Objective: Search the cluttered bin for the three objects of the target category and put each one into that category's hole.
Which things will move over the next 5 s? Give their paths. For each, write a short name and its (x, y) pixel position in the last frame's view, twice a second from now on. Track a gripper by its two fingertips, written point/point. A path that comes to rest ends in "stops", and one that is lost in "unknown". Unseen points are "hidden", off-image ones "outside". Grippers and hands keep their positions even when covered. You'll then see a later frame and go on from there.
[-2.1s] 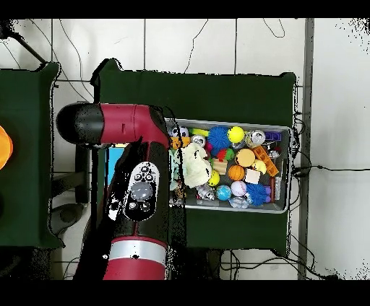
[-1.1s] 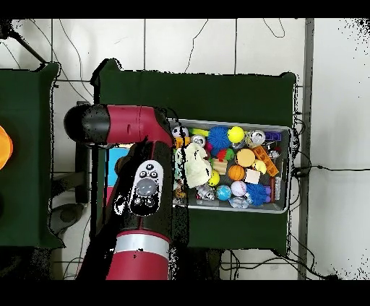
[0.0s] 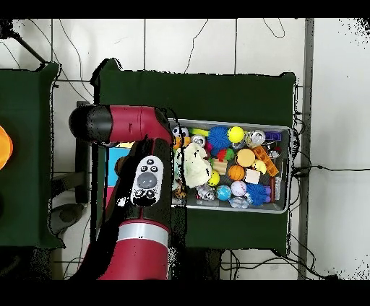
gripper: (132, 128)/(132, 128) (133, 127)/(133, 127) (137, 124)/(137, 124) (136, 124)/(136, 124) (134, 124)/(134, 124) (131, 125)/(138, 129) (131, 125)/(138, 130) (130, 125)/(137, 130) (129, 125)/(136, 130) (127, 126)/(136, 132) (125, 130)/(135, 137)

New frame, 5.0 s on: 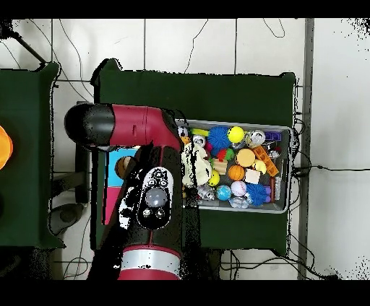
gripper: (126, 129)/(136, 135) (125, 129)/(135, 136) (131, 127)/(139, 133) (140, 125)/(140, 125) (141, 126)/(141, 126) (143, 129)/(143, 129) (144, 132)/(144, 132) (144, 135)/(144, 135) (141, 135)/(141, 135) (135, 133)/(135, 133) (126, 134)/(126, 134)

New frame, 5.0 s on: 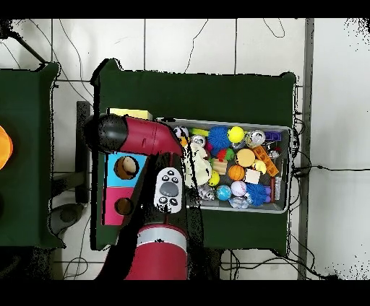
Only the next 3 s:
gripper: (125, 135)/(125, 135) (128, 131)/(128, 131) (137, 123)/(137, 123) (139, 124)/(139, 124) (132, 127)/(132, 127) (127, 119)/(127, 119) (126, 110)/(126, 110)

